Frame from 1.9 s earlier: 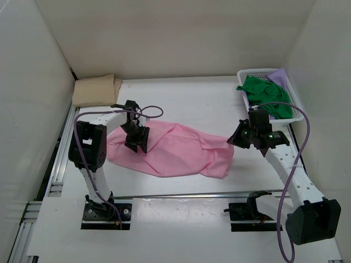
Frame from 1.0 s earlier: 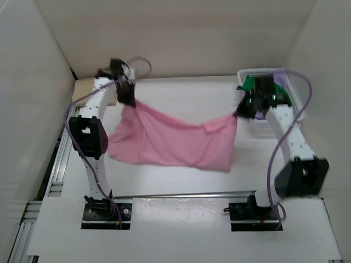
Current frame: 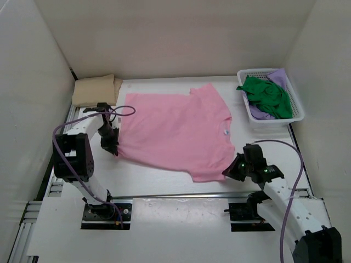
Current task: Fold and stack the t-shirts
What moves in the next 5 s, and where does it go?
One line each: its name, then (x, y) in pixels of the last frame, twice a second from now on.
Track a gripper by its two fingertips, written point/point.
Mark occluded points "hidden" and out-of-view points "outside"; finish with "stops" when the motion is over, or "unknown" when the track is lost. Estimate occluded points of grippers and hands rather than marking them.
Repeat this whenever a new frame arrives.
pink t-shirt: (178, 132) (176, 143) (174, 143) (174, 143) (173, 140) (172, 132) (172, 130) stops
robot's left gripper: (117, 155)/(117, 155) (108, 176)/(113, 175) (98, 173)/(108, 170) (103, 178)/(113, 174) (109, 176)/(109, 176) (108, 155)/(108, 155) (108, 143)/(111, 142) (104, 138)/(111, 136) (107, 136)/(116, 135) (110, 133)/(119, 132) (119, 133)/(119, 133)
robot's right gripper: (223, 172)/(223, 172) (220, 183)/(220, 183) (221, 179)/(221, 179) (221, 179)/(221, 179) (224, 171)/(224, 171) (223, 146)/(223, 146) (221, 140)/(221, 140) (219, 139)/(219, 139) (216, 131)/(220, 132) (219, 139)/(230, 142) (221, 158)/(228, 160)

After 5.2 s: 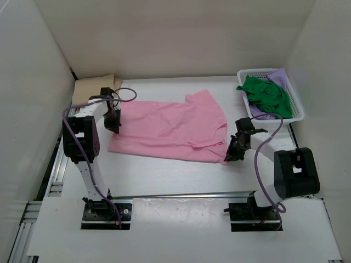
pink t-shirt: (172, 129) (170, 129) (170, 129) (169, 135) (170, 147) (171, 155) (171, 155) (171, 155) (170, 156) (169, 157) (168, 161)
robot's left gripper: (118, 133)/(118, 133) (103, 132)/(118, 130) (99, 147)/(114, 143) (108, 155)/(108, 155) (101, 181)/(104, 180) (84, 167)/(102, 162) (95, 134)/(109, 129) (103, 128)/(116, 124) (109, 129)/(118, 126) (113, 131)/(113, 131) (109, 134)/(109, 134)
robot's right gripper: (226, 160)/(226, 160) (219, 157)/(227, 160) (219, 160)/(229, 165) (222, 163)/(222, 163) (229, 187)/(229, 187) (225, 157)/(238, 165) (197, 105)/(209, 108) (197, 112)/(200, 112) (200, 118)/(200, 118) (199, 119)/(199, 119) (208, 130)/(208, 130)

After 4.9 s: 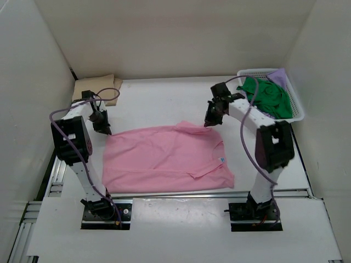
pink t-shirt: (168, 159) (167, 167) (168, 168) (169, 169) (169, 169) (170, 169) (170, 169) (170, 166) (166, 154) (165, 151) (165, 151)
robot's left gripper: (111, 134)/(111, 134) (106, 147)/(106, 147) (107, 157)/(107, 157) (103, 162)/(111, 161) (103, 161)/(111, 160) (102, 164)/(111, 164) (100, 149)/(113, 149) (99, 154)/(111, 155) (94, 155)/(108, 153) (94, 155)/(109, 153) (84, 146)/(102, 143)
robot's right gripper: (205, 126)/(205, 126) (214, 150)/(214, 150) (216, 156)/(216, 156) (216, 161)/(216, 161) (216, 161)/(216, 161) (218, 163)/(218, 163) (222, 157)/(225, 158) (218, 153)/(219, 154) (199, 107)/(200, 108) (210, 108)/(213, 109) (207, 141)/(214, 144)

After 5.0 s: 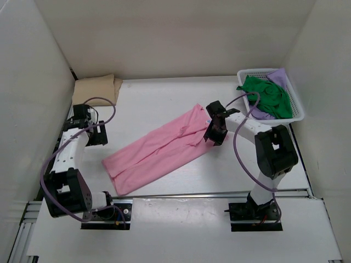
pink t-shirt: (165, 151) (163, 150) (165, 143) (166, 135) (167, 130) (167, 130) (167, 130) (168, 131) (173, 133) (175, 133) (176, 134)
robot's left gripper: (84, 147)/(103, 144) (81, 131)/(99, 127) (93, 141)/(111, 139) (81, 132)/(101, 129) (65, 155)/(88, 149) (61, 164)/(85, 157) (67, 168)/(91, 162) (77, 166)/(99, 162) (86, 164)/(107, 161) (133, 140)/(149, 147) (148, 169)/(160, 178)
robot's right gripper: (207, 141)/(214, 144) (203, 137)/(209, 140) (192, 94)/(198, 98) (198, 102)/(207, 106) (199, 148)/(210, 150) (188, 166)/(201, 169) (180, 175)/(192, 179) (171, 173)/(178, 176) (185, 176)/(185, 176) (199, 173)/(208, 176) (199, 181)/(207, 183)

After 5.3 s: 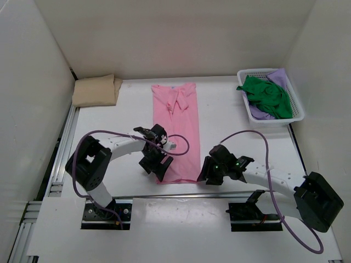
pink t-shirt: (177, 134) (177, 134) (177, 125) (177, 116) (177, 112) (177, 112) (177, 112) (176, 112) (176, 112) (178, 116) (181, 125)
robot's left gripper: (151, 174)/(162, 181) (160, 179)/(160, 179) (156, 170)/(156, 170) (154, 124)/(154, 124) (156, 118)/(157, 118) (140, 106)/(150, 108) (153, 118)/(164, 123) (150, 136)/(161, 140) (153, 140)/(160, 141) (154, 146)/(154, 146) (143, 152)/(155, 154)
robot's right gripper: (198, 179)/(205, 182) (198, 180)/(198, 180) (198, 163)/(198, 163) (199, 120)/(199, 120) (196, 112)/(196, 112) (198, 104)/(204, 108) (199, 132)/(207, 136) (196, 135)/(203, 140) (200, 139)/(200, 139) (200, 142)/(200, 142) (197, 156)/(197, 156)

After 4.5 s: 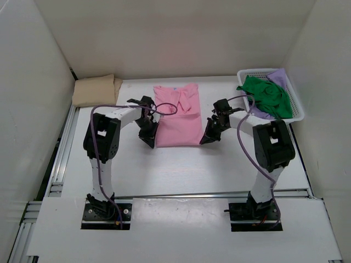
pink t-shirt: (178, 116) (181, 125) (182, 125) (179, 127) (177, 143) (177, 149) (180, 139) (180, 131) stops
robot's left gripper: (154, 147)/(154, 147) (143, 153)/(154, 155) (151, 152)/(157, 153) (154, 153)/(154, 153) (140, 163)/(140, 163) (145, 148)/(145, 148) (153, 127)/(153, 127) (154, 113)/(161, 116) (144, 108)/(157, 110) (149, 115)/(160, 117) (142, 118)/(156, 119)
robot's right gripper: (200, 143)/(200, 143) (197, 157)/(197, 157) (195, 157)/(195, 157) (196, 157)/(196, 157) (194, 167)/(194, 167) (202, 159)/(202, 159) (206, 135)/(206, 135) (206, 121)/(210, 123) (207, 113)/(213, 115) (195, 124)/(195, 124) (199, 121)/(204, 123)

